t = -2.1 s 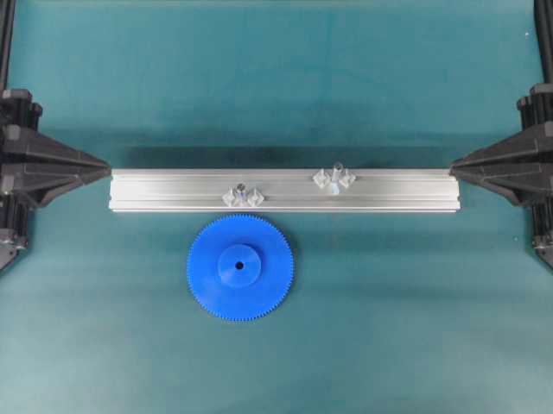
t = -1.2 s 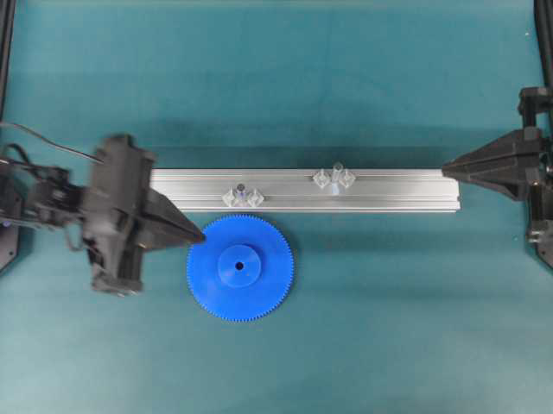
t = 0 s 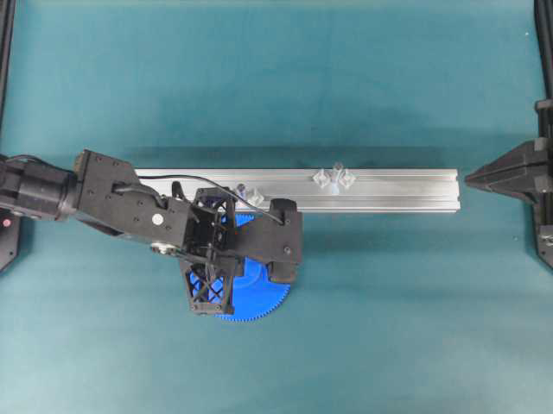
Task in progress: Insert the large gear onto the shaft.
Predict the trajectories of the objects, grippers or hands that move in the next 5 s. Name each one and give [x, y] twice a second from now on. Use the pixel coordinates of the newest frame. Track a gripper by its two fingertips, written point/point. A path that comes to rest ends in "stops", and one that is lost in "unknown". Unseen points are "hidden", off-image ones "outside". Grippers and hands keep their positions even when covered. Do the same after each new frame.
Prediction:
robot's left gripper: [236, 260]/[236, 263] [235, 260]/[234, 263] [232, 240]/[229, 283] [243, 235]/[239, 292] [242, 231]/[239, 288] [241, 234]/[238, 291] [241, 235]/[239, 292] [241, 238]/[239, 295] [236, 241]/[234, 297] stops

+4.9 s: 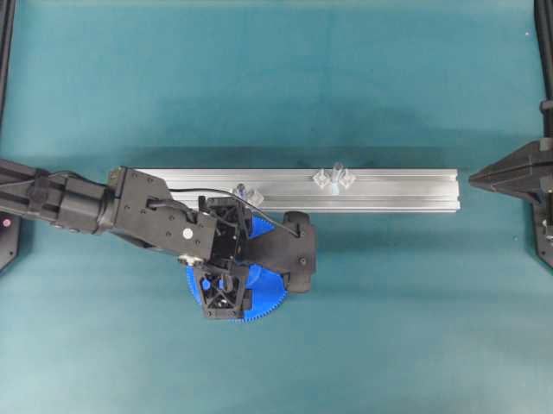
large blue gear: [238, 267] [238, 267] [238, 267] [238, 267] [237, 270] [242, 270] [257, 258] [282, 230] [306, 202] [335, 180] [340, 161]
robot's left gripper: [235, 241]/[233, 297] [235, 241]/[233, 297] [233, 241]/[231, 296] [234, 245]/[232, 291] [235, 245]/[234, 291] [240, 243]/[239, 290] [251, 233]/[250, 284] [278, 195]/[278, 250] [301, 163]/[301, 223] [337, 144]/[333, 200] [343, 127]/[340, 179]

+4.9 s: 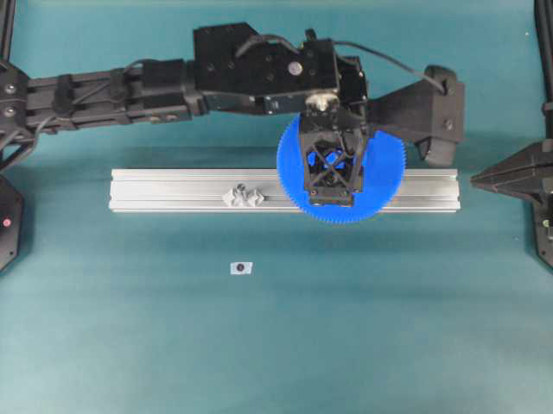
large blue gear: [341, 160] [336, 166] [337, 165] [338, 164] [340, 170] [343, 172] [340, 174] [340, 173] [340, 169] stops
robot's left gripper: [345, 126]/[342, 179] [335, 141]/[333, 189] [337, 133]/[335, 181] [342, 134]/[342, 182] [341, 144]/[342, 191] [341, 150]/[342, 197] [336, 153]/[337, 201] [336, 135]/[338, 182] stops

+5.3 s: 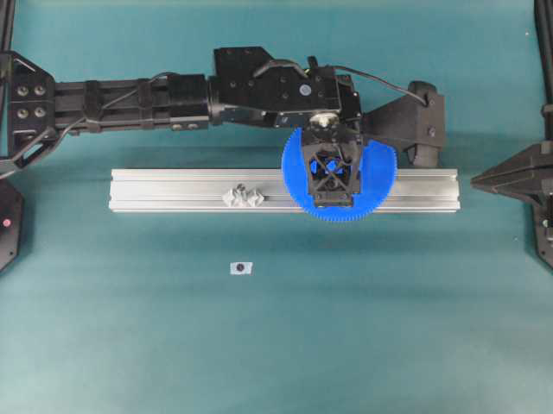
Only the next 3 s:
robot's left gripper: [338, 138]/[337, 185] [347, 131]/[347, 190] [354, 129]/[353, 189] [349, 130]/[349, 190] [353, 139]/[353, 200] [356, 133]/[356, 196] [356, 133]/[357, 196]

